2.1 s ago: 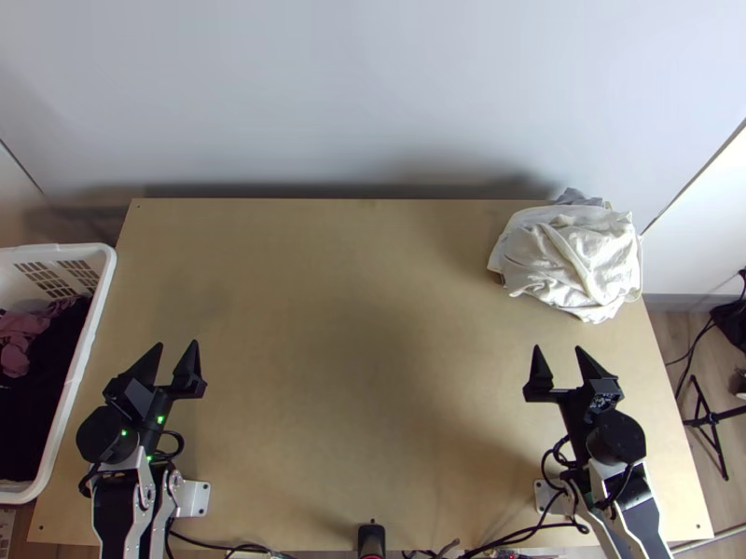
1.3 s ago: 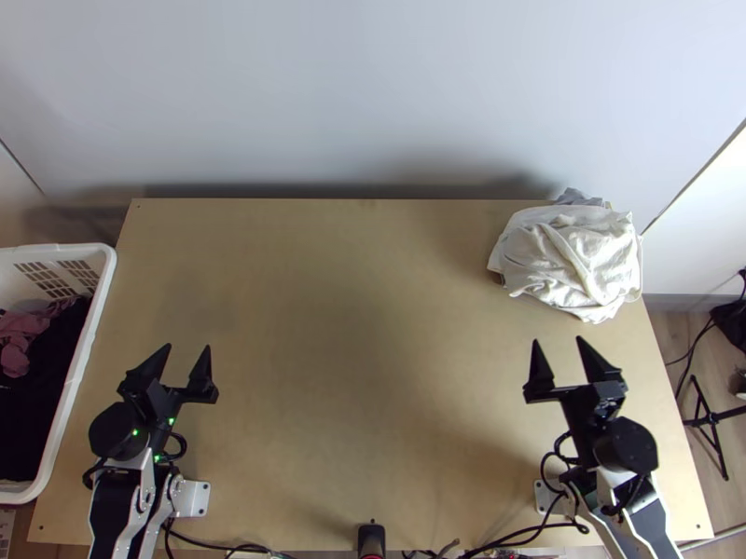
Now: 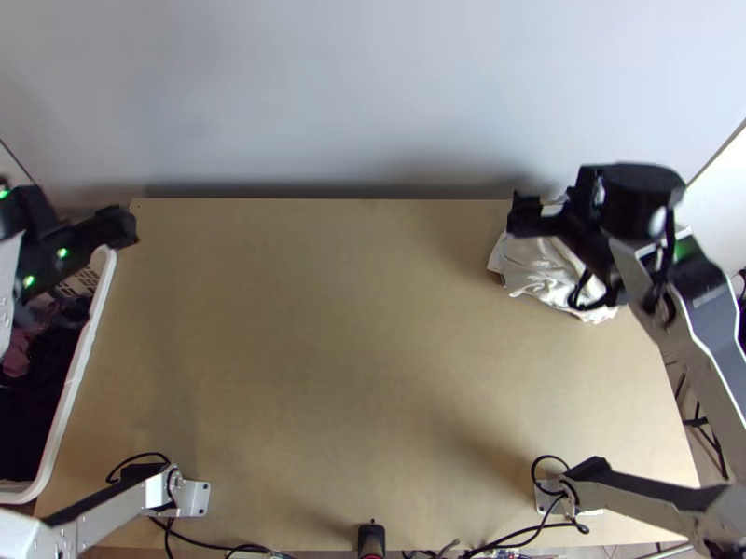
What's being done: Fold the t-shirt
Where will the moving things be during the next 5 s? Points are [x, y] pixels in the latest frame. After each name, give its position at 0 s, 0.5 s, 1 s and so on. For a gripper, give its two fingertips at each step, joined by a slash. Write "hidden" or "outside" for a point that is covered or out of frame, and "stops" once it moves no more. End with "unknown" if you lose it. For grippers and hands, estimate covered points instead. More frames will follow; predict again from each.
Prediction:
black t-shirt: [35, 384] [35, 384] [35, 384] [35, 384] [35, 384] [35, 384] [35, 384] [35, 384] [34, 384] [34, 380] [33, 365]
robot's left gripper: [92, 237]/[140, 218] [70, 241]/[122, 224] outside/[22, 273] outside/[13, 339] outside/[16, 372] [1, 409]/[31, 382] [16, 399]/[42, 371] [27, 385]/[43, 364] [35, 375]/[35, 375] [20, 372]/[20, 372] outside
robot's right gripper: [511, 188]/[568, 186] [527, 190]/[582, 196] [518, 231]/[570, 235] [506, 217]/[558, 219] [465, 208]/[517, 201] [439, 219]/[491, 206] [437, 226]/[488, 211] [435, 234]/[485, 218] [437, 235]/[487, 218] stops

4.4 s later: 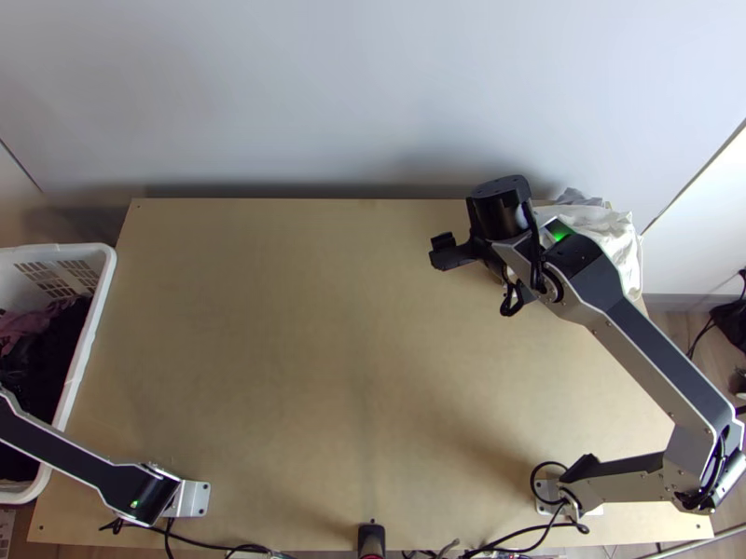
black t-shirt: [34, 383] [33, 368] [32, 353] [31, 338] [28, 333] [25, 353] [37, 366] [72, 364] [122, 340] [186, 326] [245, 312]
robot's left gripper: [24, 374]/[24, 374] outside outside outside outside outside outside [119, 219]/[119, 219] [265, 259]/[265, 259] [364, 263]/[364, 263] [425, 243]/[425, 243]
robot's right gripper: [440, 234]/[490, 218] [441, 234]/[492, 218] [442, 234]/[492, 218] [442, 233]/[493, 217] [445, 232]/[496, 216] [447, 233]/[498, 217] [456, 235]/[508, 221] [466, 255]/[517, 241] [489, 300]/[537, 291] [506, 310]/[554, 306] [511, 309]/[559, 306]

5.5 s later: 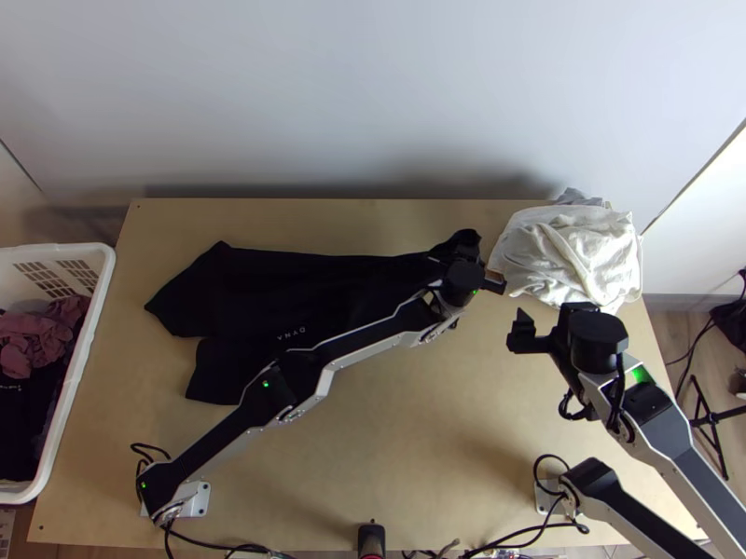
robot's left gripper: [477, 246]/[477, 246] [476, 244]/[500, 252] [441, 218]/[480, 229] [307, 190]/[350, 196] [182, 227]/[230, 226] [120, 268]/[169, 261] [102, 283]/[151, 272] [95, 285]/[144, 274] [89, 284]/[139, 273] [94, 271]/[143, 262] [100, 266]/[148, 258]
robot's right gripper: [515, 308]/[563, 306] [518, 313]/[566, 311] [506, 318]/[552, 318] [445, 372]/[482, 365] [386, 388]/[421, 375] [326, 395]/[362, 381] [290, 394]/[327, 380] [274, 389]/[308, 376] [305, 388]/[312, 383] [377, 369]/[383, 364] [353, 381]/[381, 359]

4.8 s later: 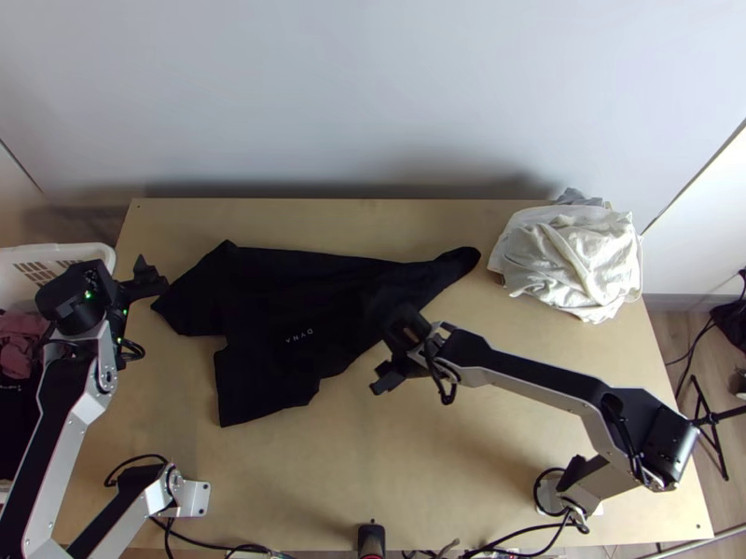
black t-shirt: [300, 316] [300, 316] [300, 316] [298, 318] [315, 317] [330, 315] [338, 314] [346, 312] stops
robot's left gripper: [98, 265]/[147, 257] [99, 267]/[148, 260] [92, 271]/[141, 263] [87, 279]/[135, 269] [86, 278]/[134, 269] [98, 266]/[146, 259] [124, 279]/[171, 277] [160, 328]/[198, 328] [174, 356]/[208, 351] [183, 352]/[213, 342] [187, 345]/[216, 334]
robot's right gripper: [374, 373]/[391, 360] [320, 386]/[352, 362] [294, 395]/[326, 371] [297, 387]/[303, 382] [346, 370]/[350, 367] [426, 345]/[429, 342] [460, 333]/[463, 330] [451, 334]/[455, 330] [446, 330]/[449, 326] [444, 333]/[447, 330] [441, 336]/[444, 333]

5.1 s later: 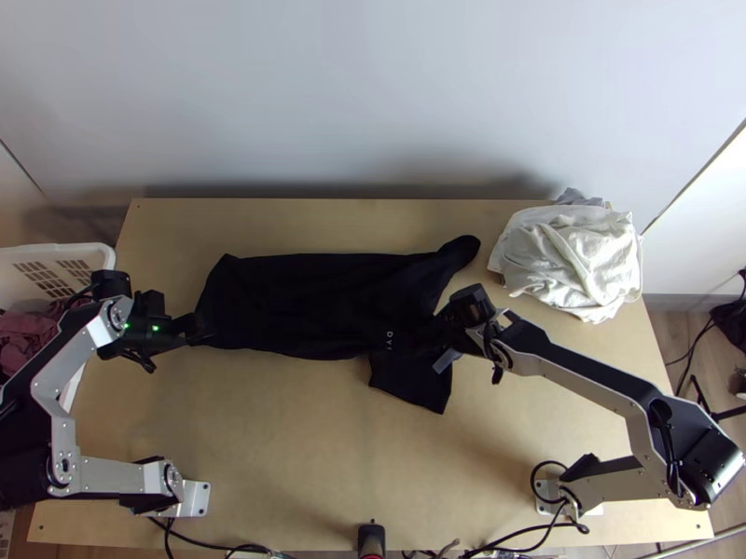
black t-shirt: [347, 312] [349, 314] [350, 316] [362, 320] [372, 324] stops
robot's left gripper: [188, 345]/[217, 334] [207, 341]/[211, 339] [206, 345]/[208, 344] [236, 377]/[239, 377] [245, 388]/[248, 389] [242, 392]/[244, 392] [239, 392]/[242, 392] [236, 391]/[239, 391] stops
robot's right gripper: [440, 336]/[443, 332] [440, 333]/[444, 329] [449, 349]/[452, 346] [477, 346]/[481, 343] [493, 351]/[502, 343] [479, 374]/[511, 349] [481, 403]/[513, 377] [471, 422]/[501, 395] [463, 426]/[492, 399] [460, 425]/[490, 397] [463, 410]/[476, 397]

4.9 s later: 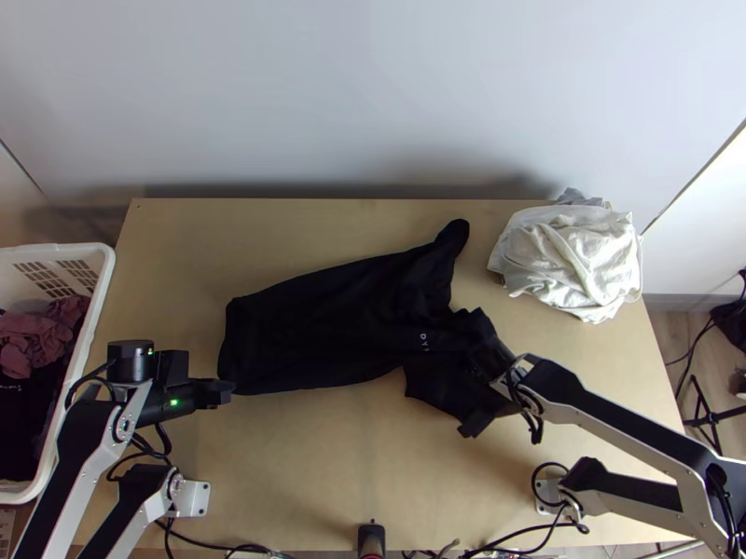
black t-shirt: [371, 325] [369, 324] [366, 321] [344, 288] [311, 244] [278, 226] [271, 235] [275, 247] [274, 253] [272, 256] [270, 258]
robot's left gripper: [232, 388]/[235, 388] [230, 388]/[232, 388] [224, 361]/[225, 361] [162, 260]/[163, 259] [122, 180]/[122, 179] [134, 134]/[135, 133] [146, 152]/[146, 151] [139, 202]/[140, 202] [121, 236]/[122, 235] [122, 248]/[122, 248] [135, 269]/[136, 268]
robot's right gripper: [460, 419]/[483, 397] [466, 401]/[469, 398] [462, 364]/[465, 362] [452, 270]/[456, 269] [485, 152]/[489, 151] [521, 95]/[526, 95] [465, 186]/[469, 185] [389, 237]/[410, 231] [331, 249]/[361, 239] [320, 230]/[352, 221] [320, 214]/[351, 206]

